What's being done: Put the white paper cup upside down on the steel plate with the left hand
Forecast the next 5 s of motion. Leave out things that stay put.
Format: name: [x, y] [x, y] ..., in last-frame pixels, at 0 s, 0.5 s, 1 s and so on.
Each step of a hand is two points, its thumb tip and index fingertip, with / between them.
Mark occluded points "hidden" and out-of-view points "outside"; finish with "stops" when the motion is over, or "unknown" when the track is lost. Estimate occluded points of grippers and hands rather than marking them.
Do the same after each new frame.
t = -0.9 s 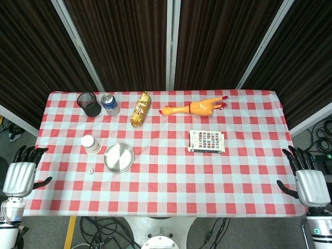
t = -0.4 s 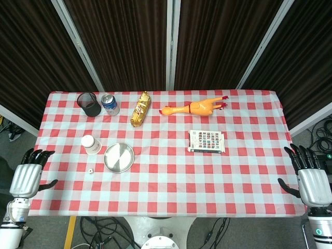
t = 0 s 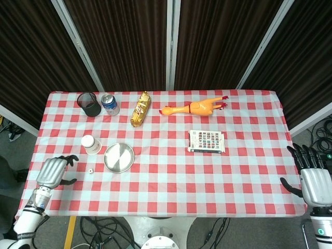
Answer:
small white die: [91, 171] [91, 171] [91, 171] [104, 164] [111, 159] [112, 158] [112, 158] [112, 158] [112, 158] hidden hidden
white paper cup: [91, 144] [91, 144] [91, 144] [91, 144] [91, 144] [91, 144] [91, 144] [91, 143] [95, 143] [113, 152] [116, 154]
left robot hand: [76, 180]/[78, 160] [87, 177]/[88, 165] [90, 174]/[91, 167] [102, 167]/[103, 161] [110, 163]/[113, 150] [84, 159]/[82, 139] [84, 154]/[79, 134] [91, 149]/[87, 133] [95, 147]/[91, 133] [111, 157]/[112, 142] [114, 159]/[115, 145]

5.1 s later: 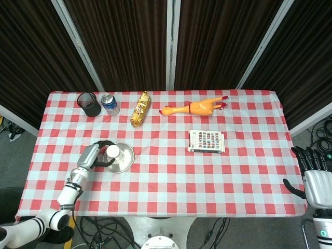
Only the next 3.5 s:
white paper cup: [116, 154] [116, 155] [117, 156] [112, 150] [110, 149] [110, 150] [114, 153] [102, 141]
left robot hand: [114, 159]/[115, 145] [117, 161]/[117, 146] [118, 162]/[118, 147] [112, 156]/[111, 141] [109, 154]/[108, 139] [110, 155]/[108, 141] [115, 160]/[114, 145] [102, 146]/[99, 131]

